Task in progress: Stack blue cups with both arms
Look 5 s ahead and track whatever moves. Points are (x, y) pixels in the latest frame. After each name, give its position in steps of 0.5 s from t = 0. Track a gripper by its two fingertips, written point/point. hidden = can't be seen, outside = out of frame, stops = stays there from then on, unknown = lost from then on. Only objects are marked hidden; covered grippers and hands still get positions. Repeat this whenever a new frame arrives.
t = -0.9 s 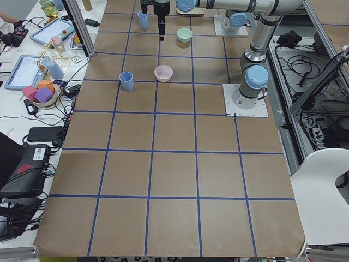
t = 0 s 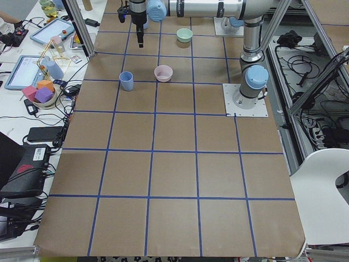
blue cup: (127, 81) (127, 81) (126, 81) (125, 81) (124, 81) (126, 60) (140, 51) (157, 50) (171, 49) stops
blue cup: (143, 20) (143, 20) (143, 20) (143, 20) (143, 20) hidden hidden hidden (142, 12) (149, 14) (155, 19)
right gripper: (141, 47)/(141, 45) (129, 64)/(129, 61) (120, 76)/(121, 73) (121, 76)/(122, 73) (122, 75)/(123, 73) (125, 54)/(125, 52) (139, 46)/(139, 44) (156, 44)/(156, 42) (171, 42)/(171, 40) (179, 33)/(179, 31) (180, 31)/(180, 28)
left gripper: outside outside outside outside (142, 15)/(142, 13) outside outside outside (142, 7)/(142, 5) (148, 9)/(148, 6) (155, 13)/(155, 11)

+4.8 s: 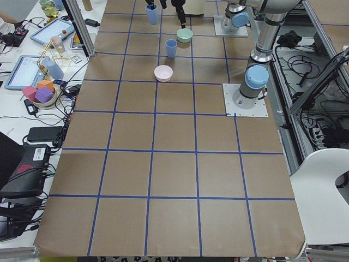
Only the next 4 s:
blue cup: (152, 15) (160, 24) (164, 30) (167, 33) (169, 37) (171, 39) (172, 42) stops
right gripper: (183, 28)/(183, 26) (175, 35)/(175, 32) (171, 38)/(171, 35) stops
left gripper: (152, 9)/(152, 7) (159, 19)/(159, 17) (164, 25)/(164, 23) (167, 28)/(167, 26) (169, 31)/(169, 29) (166, 28)/(166, 26) (159, 21)/(159, 19) outside outside

